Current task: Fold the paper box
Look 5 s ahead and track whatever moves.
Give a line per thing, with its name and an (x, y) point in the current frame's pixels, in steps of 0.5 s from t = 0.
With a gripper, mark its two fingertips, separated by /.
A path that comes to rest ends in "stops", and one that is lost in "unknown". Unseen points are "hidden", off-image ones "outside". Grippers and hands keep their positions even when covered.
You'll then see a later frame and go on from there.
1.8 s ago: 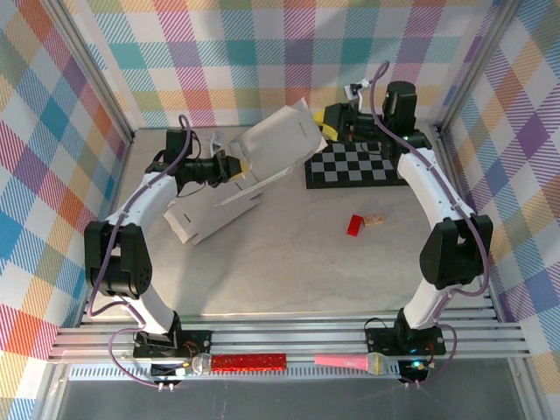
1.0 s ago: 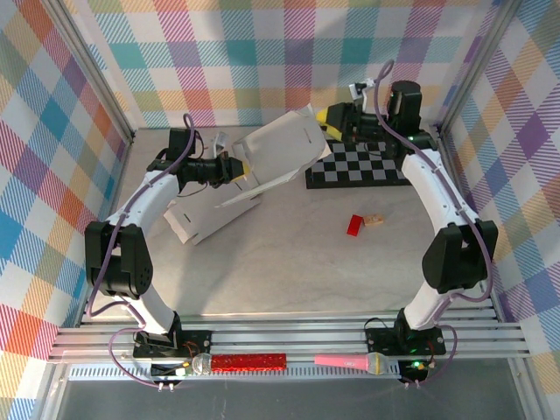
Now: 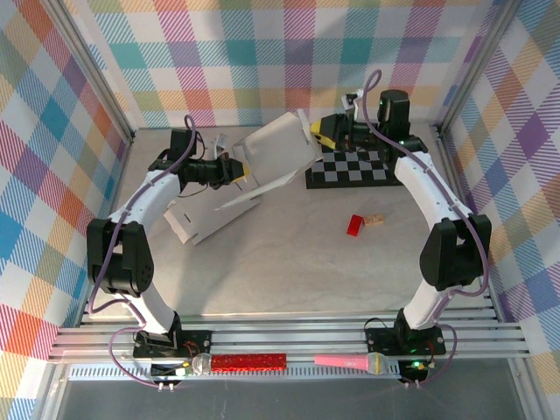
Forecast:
robot's right gripper: (311, 130)/(313, 136) (304, 132)/(311, 134) (299, 139)/(309, 139) (310, 141)/(318, 145) (315, 135)/(321, 139) (314, 135)/(320, 139) (315, 133)/(322, 138) (322, 133)/(327, 138) (309, 136)/(314, 139) (311, 142)/(315, 143) (306, 148)/(313, 147)

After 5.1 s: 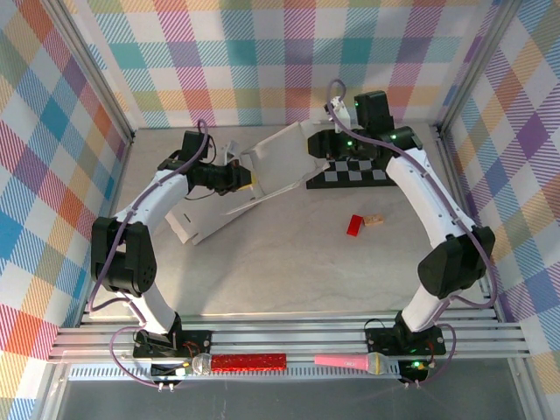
white cardboard box: (280, 165) (281, 167) (283, 166) (283, 166) (283, 166) (283, 167) (283, 169) (282, 171) (289, 176) (298, 182) (302, 188)
robot's left gripper: (255, 182)/(255, 182) (255, 182)/(255, 182) (256, 182)/(256, 182) (256, 182)/(256, 182) (256, 182)/(256, 182) (255, 182)/(255, 182) (254, 185)/(254, 185) (255, 186)/(255, 186) (255, 189)/(255, 189) (261, 188)/(261, 188) (260, 195)/(260, 195)
robot's right gripper: (306, 148)/(312, 147) (306, 149)/(314, 149) (317, 141)/(325, 143) (319, 142)/(325, 145) (319, 144)/(324, 146) (313, 148)/(318, 148) (309, 153)/(315, 152) (307, 156)/(315, 155) (315, 160)/(319, 158) (326, 161)/(326, 161) (329, 172)/(329, 172)

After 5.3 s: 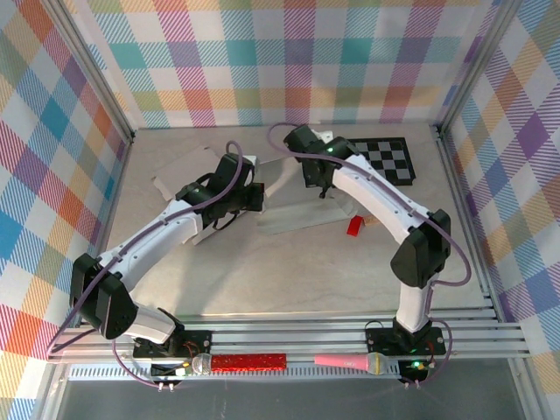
white cardboard box: (303, 191) (305, 193) (306, 195) (301, 206) (293, 234) (293, 228) (291, 228) stops
robot's left gripper: (259, 195)/(259, 195) (260, 192)/(260, 192) (261, 191)/(261, 191) (260, 191)/(260, 191) (259, 224)/(259, 224) (262, 220)/(262, 220) (260, 219)/(260, 219) (254, 221)/(261, 220) (247, 210)/(262, 209) (250, 219)/(260, 218) (256, 211)/(258, 211)
robot's right gripper: (329, 172)/(329, 172) (326, 171)/(334, 170) (332, 171)/(332, 171) (332, 169)/(332, 169) (327, 211)/(327, 210) (326, 214)/(327, 214) (325, 215)/(325, 215) (323, 217)/(324, 217) stops

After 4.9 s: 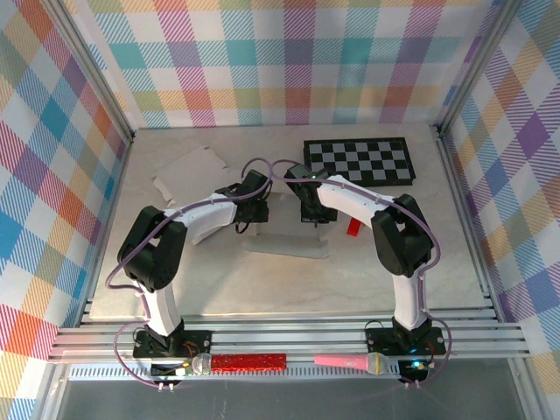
white cardboard box: (288, 227) (287, 228) (288, 227) (294, 222) (298, 227) (297, 233) (294, 235) (291, 237) (283, 242) stops
robot's left gripper: (252, 212)/(259, 212) (256, 212)/(256, 212) (248, 201)/(266, 200) (208, 205)/(225, 199) (216, 242)/(229, 236) (234, 242)/(247, 237) (240, 236)/(252, 231) (247, 232)/(258, 226) (225, 226)/(239, 220) (212, 237)/(228, 233) (221, 242)/(239, 240)
robot's right gripper: (322, 218)/(322, 218) (321, 218)/(321, 218) (321, 217)/(322, 217) (328, 228)/(328, 228) (320, 253)/(320, 253) (313, 266)/(316, 271) (296, 217)/(314, 226) (261, 219)/(275, 217) (273, 207)/(273, 207) (283, 201)/(288, 209) (296, 188)/(319, 191)

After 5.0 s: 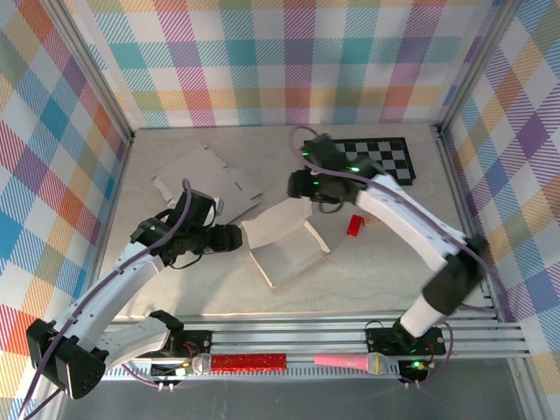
white cardboard box: (286, 241) (286, 240) (286, 239) (286, 238) (284, 237) (283, 235) (283, 233) (284, 230) (282, 226) (277, 214) (277, 220)
robot's left gripper: (221, 242)/(238, 240) (229, 239)/(243, 238) (234, 238)/(245, 237) (235, 239)/(243, 239) (239, 234)/(241, 234) (240, 232)/(240, 232) (241, 228)/(241, 228) (243, 226)/(243, 226) (243, 219)/(243, 219) (243, 200)/(243, 200) (245, 208)/(245, 208)
robot's right gripper: (295, 188)/(318, 191) (317, 211)/(330, 202) (308, 204)/(315, 194) (306, 204)/(310, 197) (310, 208)/(313, 202) (309, 206)/(310, 205) (309, 206)/(314, 201) (308, 201)/(311, 199) (309, 198)/(309, 198) (306, 190)/(306, 190) (307, 204)/(307, 204)

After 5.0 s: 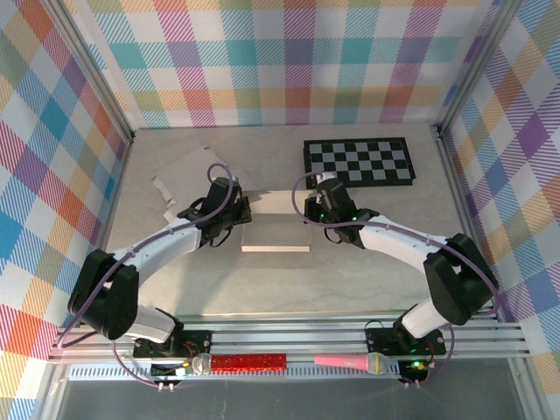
white cardboard box: (277, 220) (278, 220) (280, 222) (283, 227) (286, 229) stops
robot's left gripper: (246, 208)/(246, 208) (248, 207)/(248, 207) (249, 218)/(249, 218) (253, 223)/(253, 223) (253, 226)/(253, 226) (254, 228)/(254, 228) (252, 229)/(256, 229) (241, 240)/(259, 237) (231, 240)/(245, 230) (251, 235)/(260, 228) (253, 238)/(258, 234)
robot's right gripper: (307, 204)/(307, 204) (308, 202)/(308, 202) (309, 212)/(309, 212) (301, 222)/(322, 227) (307, 218)/(323, 236) (297, 210)/(301, 223) (294, 213)/(294, 213) (296, 227)/(296, 227) (295, 231)/(295, 231) (296, 236)/(296, 236) (296, 236)/(298, 242)

